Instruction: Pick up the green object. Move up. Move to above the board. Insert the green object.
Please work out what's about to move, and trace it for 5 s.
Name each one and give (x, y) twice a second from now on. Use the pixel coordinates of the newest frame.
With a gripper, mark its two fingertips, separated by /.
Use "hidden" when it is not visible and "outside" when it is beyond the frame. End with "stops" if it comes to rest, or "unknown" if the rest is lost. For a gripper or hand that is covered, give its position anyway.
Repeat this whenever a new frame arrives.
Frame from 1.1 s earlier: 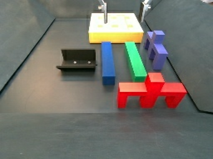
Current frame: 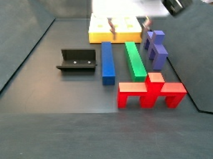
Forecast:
green bar block: (135, 62) (135, 62) (135, 62) (135, 62) (136, 61) (136, 60) (138, 53) (147, 23) hidden hidden hidden
gripper: (115, 39)/(141, 38) (120, 51)/(143, 50) (120, 60)/(143, 60) (127, 61)/(137, 60) (127, 59)/(137, 59) (128, 58)/(138, 58) (129, 52)/(139, 51) (135, 19)/(148, 19) outside outside outside

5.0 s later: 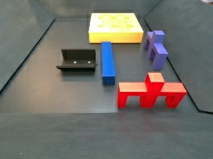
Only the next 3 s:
green bar block: hidden hidden hidden (121, 0) (123, 8) (123, 18) (124, 19)
gripper: outside outside outside outside (117, 8)/(125, 8) (117, 15)/(125, 15) (118, 17)/(126, 17)

